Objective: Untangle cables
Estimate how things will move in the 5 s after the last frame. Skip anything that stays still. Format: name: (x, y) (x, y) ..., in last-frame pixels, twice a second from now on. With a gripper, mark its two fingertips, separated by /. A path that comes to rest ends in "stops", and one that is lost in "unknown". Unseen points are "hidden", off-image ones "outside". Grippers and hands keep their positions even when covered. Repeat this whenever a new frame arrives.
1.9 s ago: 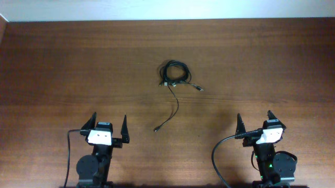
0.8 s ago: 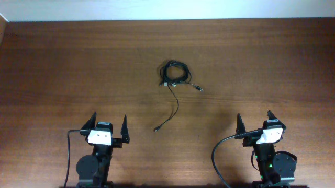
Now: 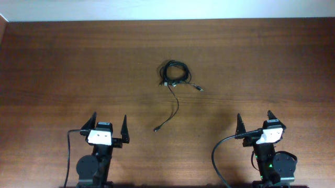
robot's left gripper: (96, 113)/(124, 116) (96, 113)/(124, 116) (96, 113)/(124, 116) (96, 113)/(124, 116) (96, 113)/(124, 116) (96, 113)/(124, 116) (98, 113)/(126, 116) (106, 112)/(134, 122) (116, 109)/(140, 117) (112, 91)/(137, 93) (133, 92)/(133, 92)

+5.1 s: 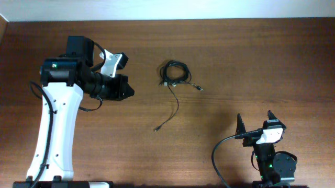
black cable bundle: (175, 78) (175, 78) (175, 78) (173, 82) (168, 90) (163, 99) (165, 100) (169, 98) (172, 97) (178, 102) (184, 107)
robot's left gripper: (133, 92)/(133, 92) (120, 91)/(139, 88) (135, 76)/(148, 75) (158, 74)/(167, 72) (164, 81)/(164, 81) (152, 91)/(152, 91) (157, 89)/(157, 89) (162, 84)/(168, 86) (160, 88)/(168, 90) (167, 92)/(167, 92) (180, 96)/(180, 96)
robot's right gripper: (240, 114)/(267, 111) (240, 114)/(267, 111) (240, 114)/(267, 111) (240, 114)/(267, 111) (240, 114)/(267, 111) (240, 114)/(267, 111) (235, 115)/(259, 109) (229, 90)/(250, 91) (221, 94)/(238, 98) (221, 95)/(239, 100) (212, 103)/(229, 112)

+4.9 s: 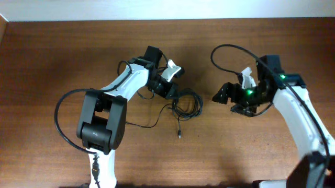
robot's left gripper: (180, 96)/(180, 96) (183, 98)/(183, 98) (184, 98)/(184, 98) (184, 98)/(184, 98) (177, 97)/(177, 97) (174, 96)/(174, 96) (174, 96)/(174, 96) (173, 96)/(173, 96) (173, 95)/(173, 95) (169, 95)/(170, 95) (170, 95)/(170, 95)
robot's right gripper: (214, 99)/(231, 109) (204, 96)/(217, 100) (197, 99)/(207, 99) (203, 104)/(204, 104) (199, 104)/(199, 104) (196, 99)/(196, 99) (215, 101)/(219, 102) (206, 98)/(217, 101) (212, 102)/(212, 102) (209, 94)/(221, 97) (197, 96)/(209, 95)

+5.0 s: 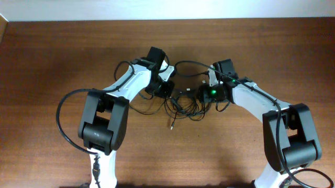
black cable bundle: (185, 107) (183, 107) (187, 105) (186, 106) (186, 106) (186, 107) (182, 107) (178, 107) (173, 108) (172, 107) (165, 105)
robot's left gripper: (170, 95)/(170, 95) (169, 95)/(170, 95) (170, 95)/(170, 95) (163, 92)/(177, 94) (169, 94)/(177, 96) (168, 93)/(177, 95) (168, 93)/(177, 95) (168, 93)/(177, 95) (167, 93)/(173, 95) (162, 98)/(166, 99) (161, 97)/(164, 98)
robot's right gripper: (197, 96)/(209, 95) (199, 96)/(201, 95) (218, 101)/(225, 102) (194, 105)/(205, 107) (182, 102)/(185, 102) (185, 105)/(194, 107) (191, 106)/(199, 108) (180, 108)/(180, 108) (175, 110)/(184, 111) (182, 107)/(191, 110) (180, 114)/(181, 114)

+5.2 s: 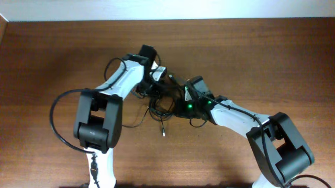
black cable bundle: (163, 104) (163, 104) (163, 104) (163, 103) (165, 103) (167, 103) (168, 103) (167, 101) (166, 95) (173, 93) (180, 94)
robot's left gripper: (158, 97)/(162, 97) (160, 97)/(165, 97) (160, 96)/(165, 97) (160, 96)/(165, 96) (157, 96)/(167, 96) (167, 100)/(174, 103) (177, 103)/(184, 105) (174, 103)/(179, 105) (178, 85)/(178, 85) (178, 90)/(178, 90) (184, 91)/(184, 91)
robot's right gripper: (173, 110)/(176, 111) (163, 123)/(171, 125) (152, 124)/(152, 124) (164, 105)/(168, 107) (181, 102)/(192, 108) (219, 100)/(238, 112) (224, 101)/(243, 113) (225, 101)/(244, 113) (207, 100)/(218, 108) (194, 96)/(199, 107) (189, 100)/(191, 102)

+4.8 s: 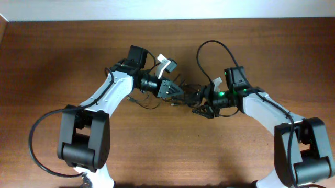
black cable bundle: (178, 94) (184, 93) (192, 99) (195, 102) (194, 105) (190, 107) (180, 106) (171, 107) (175, 106) (174, 107) (171, 105)
robot's left gripper: (182, 91)/(182, 91) (175, 89)/(175, 89) (147, 92)/(147, 92) (140, 90)/(148, 87) (143, 92)/(156, 88) (137, 92)/(157, 87) (137, 92)/(157, 87) (147, 88)/(164, 85) (156, 85)/(164, 84) (169, 84)/(172, 84) (151, 88)/(151, 88)
robot's right gripper: (186, 99)/(192, 110) (199, 103)/(200, 103) (211, 107)/(211, 107) (211, 97)/(212, 97) (194, 102)/(215, 108) (181, 95)/(203, 94) (173, 101)/(173, 101) (170, 87)/(170, 87) (188, 87)/(188, 87) (183, 93)/(183, 93) (179, 92)/(179, 92)

